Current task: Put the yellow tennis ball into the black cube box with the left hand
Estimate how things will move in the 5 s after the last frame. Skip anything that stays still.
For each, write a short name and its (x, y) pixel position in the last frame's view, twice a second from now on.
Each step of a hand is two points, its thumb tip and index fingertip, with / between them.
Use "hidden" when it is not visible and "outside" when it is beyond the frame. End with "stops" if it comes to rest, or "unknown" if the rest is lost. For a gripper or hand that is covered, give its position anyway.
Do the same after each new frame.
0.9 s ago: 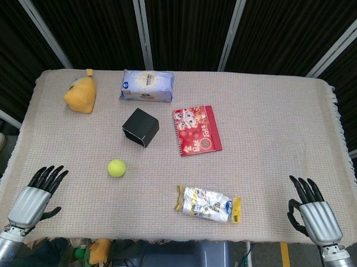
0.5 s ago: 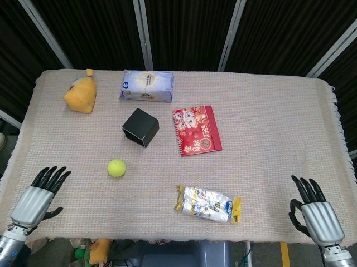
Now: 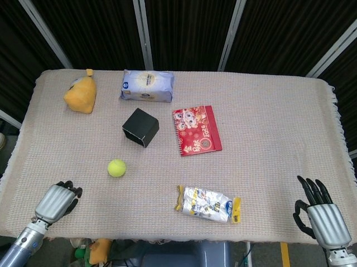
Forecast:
yellow tennis ball: (117, 168) (117, 168) (117, 168) (119, 166) (122, 159) (123, 153) (124, 148) (128, 142) (133, 135) hidden hidden
left robot hand: (77, 200)/(79, 196) (96, 199)/(99, 194) (107, 193)/(112, 186) (116, 187)/(120, 180) (118, 179)/(123, 170) (120, 173)/(125, 165) (122, 168)/(126, 160) (125, 166)/(132, 156) (127, 166)/(137, 150) (126, 163)/(137, 142) (123, 176)/(137, 148)
right robot hand: (298, 202)/(298, 177) (298, 201)/(298, 175) (301, 200)/(301, 175) (302, 200)/(303, 174) (302, 200)/(303, 174) (305, 200)/(305, 174) (306, 199)/(307, 173) (308, 199)/(309, 173) stops

